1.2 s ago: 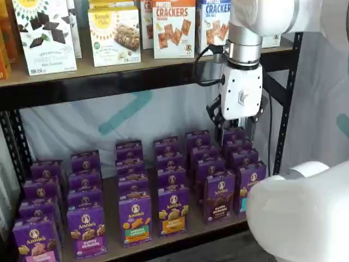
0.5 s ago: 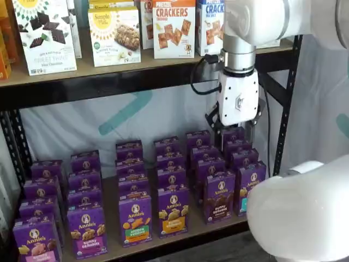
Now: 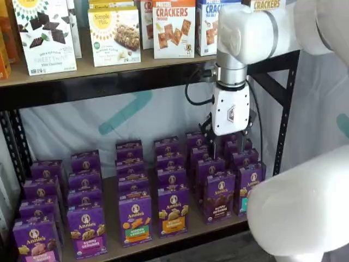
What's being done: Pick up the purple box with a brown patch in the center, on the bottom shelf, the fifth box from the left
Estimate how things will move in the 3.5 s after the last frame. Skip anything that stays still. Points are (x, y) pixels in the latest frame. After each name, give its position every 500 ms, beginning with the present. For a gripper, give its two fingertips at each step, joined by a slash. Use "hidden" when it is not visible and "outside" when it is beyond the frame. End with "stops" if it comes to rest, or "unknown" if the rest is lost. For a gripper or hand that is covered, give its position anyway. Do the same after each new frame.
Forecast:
robot gripper: (214, 159)/(242, 153) (211, 168)/(237, 162) (207, 177)/(232, 170) (206, 183)/(229, 177) (207, 184)/(230, 179) stops

